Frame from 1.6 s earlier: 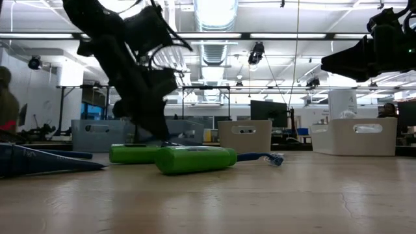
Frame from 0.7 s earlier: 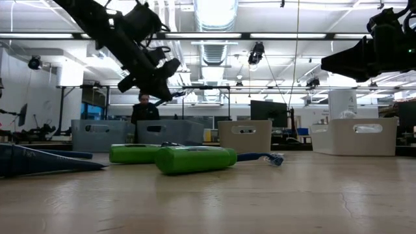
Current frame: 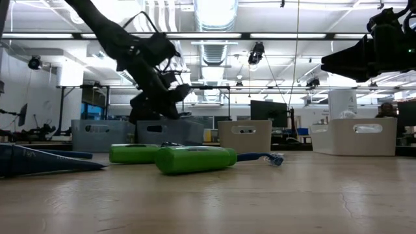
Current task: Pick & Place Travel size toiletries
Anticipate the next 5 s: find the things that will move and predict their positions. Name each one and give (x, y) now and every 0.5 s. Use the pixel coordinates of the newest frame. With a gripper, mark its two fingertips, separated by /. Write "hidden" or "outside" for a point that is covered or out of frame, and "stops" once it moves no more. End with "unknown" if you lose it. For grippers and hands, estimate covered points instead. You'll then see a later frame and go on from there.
robot's left gripper: (178, 111)/(180, 111) (179, 128)/(181, 127) (173, 121)/(181, 119) (166, 88)/(174, 84) (136, 82)/(144, 76) (116, 86)/(124, 77) (70, 120)/(78, 113) (51, 129)/(60, 123) (59, 135)/(60, 133) (65, 153)/(63, 154) (61, 165)/(61, 166)

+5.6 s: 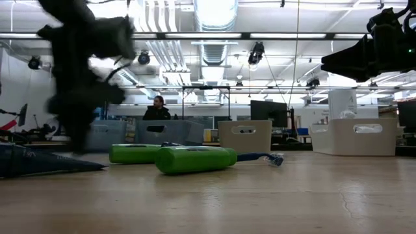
blue toothbrush: (81, 148) (165, 92) (194, 60) (188, 75) (181, 96) hidden hidden hidden hidden hidden hidden
robot's left gripper: (88, 149)/(89, 148) (176, 80)/(178, 78) (201, 39)/(203, 37) (190, 61)/(192, 60) (184, 84)/(186, 83) (188, 112)/(191, 111) (185, 122)/(188, 120) (183, 110)/(192, 106) (189, 77)/(196, 72) (186, 74)/(192, 65) (175, 96)/(180, 86)

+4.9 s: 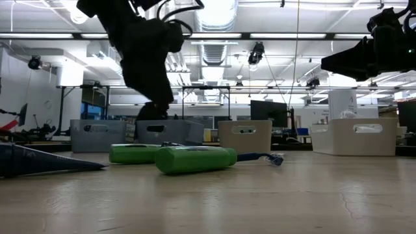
green bottle: (138, 154) (138, 154) (138, 154) (153, 132) (172, 103) (191, 75) (216, 46) (227, 42) (237, 57) (245, 87) hidden
robot's left gripper: (177, 91)/(182, 81) (155, 126)/(156, 122) (151, 150)/(152, 150) (149, 146)/(150, 146) (153, 130)/(157, 127) (184, 78)/(190, 71) (219, 38)/(225, 29) (226, 32)/(232, 25) (234, 51)/(240, 45) (244, 77)/(250, 74) (250, 112)/(255, 112)

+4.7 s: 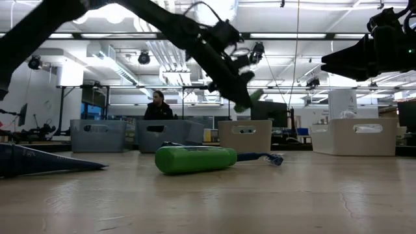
robot's left gripper: (246, 92)/(251, 92) (249, 117)/(254, 118) (244, 117)/(254, 119) (244, 100)/(253, 100) (231, 77)/(239, 77) (205, 56)/(215, 52) (199, 57)/(209, 44) (210, 56)/(220, 37) (208, 111)/(225, 101) (202, 141)/(219, 136) (202, 142)/(214, 139)

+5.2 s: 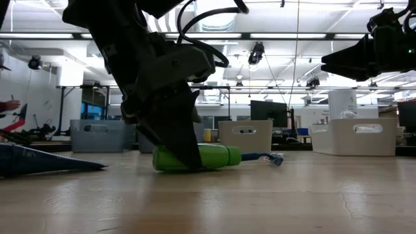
green bottle: (196, 157) (217, 126) (241, 99) (251, 86) (250, 81) (246, 83) (241, 97) (238, 121) (239, 127) hidden hidden
robot's left gripper: (204, 140)/(215, 136) (219, 106)/(232, 96) (245, 85)/(259, 75) (252, 72)/(264, 64) (247, 73)/(257, 67) (243, 73)/(252, 67) (237, 89)/(246, 85) (239, 114)/(248, 111) (240, 111)/(250, 108) (238, 102)/(249, 98) (238, 98)/(250, 94)

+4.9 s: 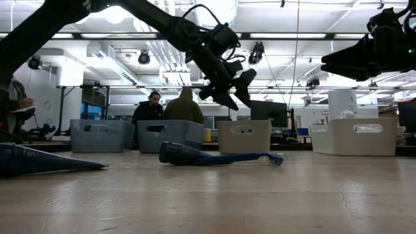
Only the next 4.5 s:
dark blue tube: (40, 161) (40, 161) (40, 161) (40, 161) (40, 161) (40, 161) (40, 161) (42, 160) (45, 158) (47, 156)
robot's left gripper: (238, 99)/(250, 95) (231, 92)/(243, 88) (227, 67)/(235, 63) (195, 66)/(202, 59) (150, 75)/(156, 62) (115, 81)/(115, 61) (72, 93)/(54, 39) (66, 131)/(51, 101) (49, 167)/(26, 161) (39, 157)/(30, 159)

